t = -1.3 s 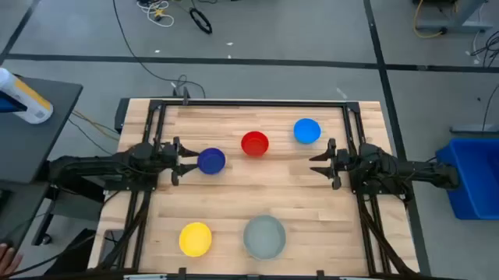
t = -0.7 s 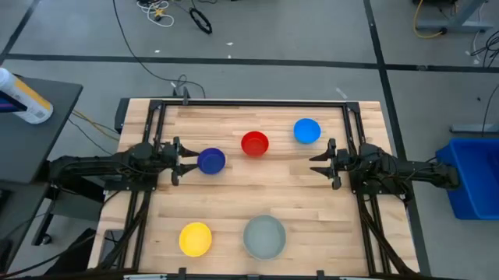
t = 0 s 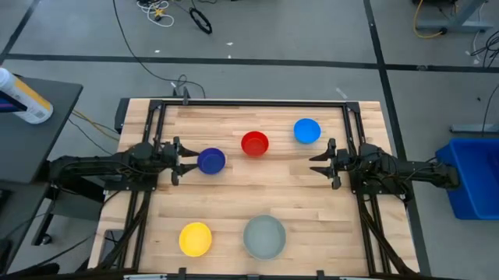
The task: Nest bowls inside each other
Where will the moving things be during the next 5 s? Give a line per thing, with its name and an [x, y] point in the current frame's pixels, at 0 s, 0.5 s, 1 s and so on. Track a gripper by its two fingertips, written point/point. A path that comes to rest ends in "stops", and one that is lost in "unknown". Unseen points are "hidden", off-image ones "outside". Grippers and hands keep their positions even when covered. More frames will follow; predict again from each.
light blue bowl: [307, 131] [307, 131] [307, 131] [307, 131] [307, 131] [307, 131] [307, 131] [307, 131] [307, 132] [301, 139] [291, 151]
robot's left gripper: [200, 154]/[200, 164] [200, 154]/[200, 164] [200, 154]/[200, 164] [199, 149]/[200, 158] [199, 150]/[200, 159] [198, 144]/[200, 154] [196, 140]/[199, 149] stops
robot's right gripper: [309, 168]/[309, 160] [309, 168]/[309, 160] [309, 168]/[309, 160] [310, 164]/[310, 155] [318, 157]/[317, 148] [310, 150]/[312, 143] [304, 160]/[306, 154] [296, 148]/[299, 142] [299, 146]/[302, 141] [297, 149]/[297, 149] [287, 166]/[287, 166]

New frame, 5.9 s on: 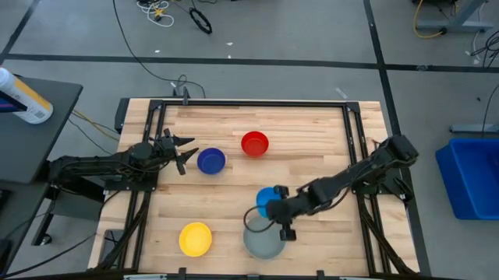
light blue bowl: [271, 202] [263, 222] [263, 231] [266, 234] stops
red bowl: [255, 144] [255, 144] [255, 144] [255, 144] [255, 144] [255, 144] [255, 144] [258, 147] [263, 153] [270, 176] [267, 212]
robot's right gripper: [270, 219]/[270, 219] [265, 242]/[265, 242] [264, 249]/[264, 249] [266, 249]/[265, 242] [260, 225]/[259, 214] [255, 171]/[255, 162] [258, 158]/[259, 151] [257, 160]/[257, 154] [262, 166]/[262, 166] [269, 193]/[269, 193] [264, 231]/[264, 231]

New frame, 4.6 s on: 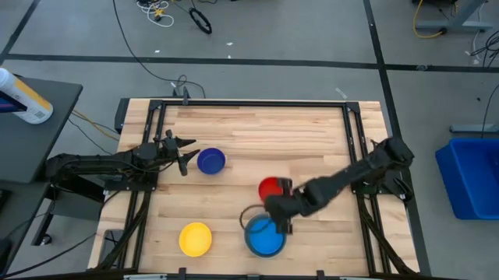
red bowl: [273, 191] [265, 219] [266, 226] [267, 232] stops
dark blue bowl: [211, 161] [211, 161] [211, 161] [211, 161] [211, 161] [211, 161] [211, 161] [212, 161] [220, 162] [237, 175] [255, 208]
robot's right gripper: [271, 207]/[271, 207] [264, 237]/[264, 237] [267, 247]/[267, 247] [269, 251]/[269, 249] [267, 256]/[266, 244] [248, 223]/[246, 212] [226, 176]/[225, 166] [220, 176]/[219, 167] [222, 173]/[221, 172] [234, 184]/[233, 184] [259, 233]/[259, 233]

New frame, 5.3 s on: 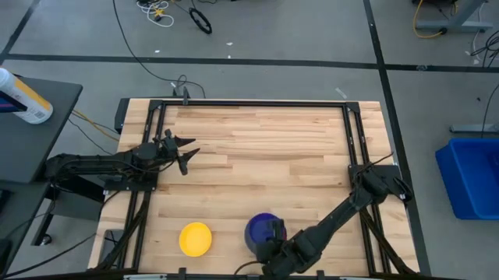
robot's right gripper: [263, 246]/[263, 246] [266, 251]/[266, 251] [266, 250]/[266, 243] [262, 252]/[263, 236] [262, 249]/[264, 234] [266, 242]/[268, 227] [282, 220]/[283, 209] [287, 185]/[289, 176] [300, 208]/[295, 197] [315, 184]/[313, 174] [315, 184]/[313, 173]

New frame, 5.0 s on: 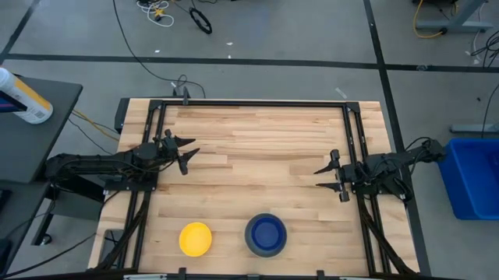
yellow bowl: [196, 240] [196, 240] [196, 240] [196, 240] [196, 240] [196, 240] [196, 240] [197, 239] [204, 238] [229, 224] [251, 222]
robot's left gripper: [195, 140]/[200, 148] [195, 140]/[200, 148] [196, 142]/[200, 150] [196, 142]/[200, 150] [202, 159]/[203, 168] [197, 190]/[196, 198] [195, 212]/[194, 221] [199, 218]/[198, 227] [205, 222]/[205, 222] [234, 205]/[234, 205] [258, 206]/[258, 206]
robot's right gripper: [315, 184]/[313, 173] [311, 158]/[313, 148] [311, 159]/[313, 150] [312, 161]/[313, 150] [311, 171]/[310, 160] stops

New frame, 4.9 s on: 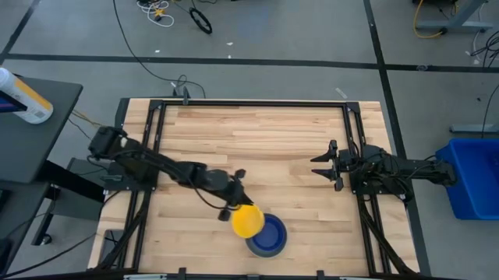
yellow bowl: [248, 220] [263, 231] [260, 233] stops
robot's left gripper: [253, 204]/[253, 204] [270, 214]/[270, 214] [269, 218]/[269, 218] [264, 220]/[264, 220] [268, 218]/[265, 223] [271, 207]/[264, 219] [243, 176]/[238, 190] [207, 179]/[202, 192] [199, 185]/[194, 197] [202, 174]/[199, 186] [195, 164]/[193, 176]

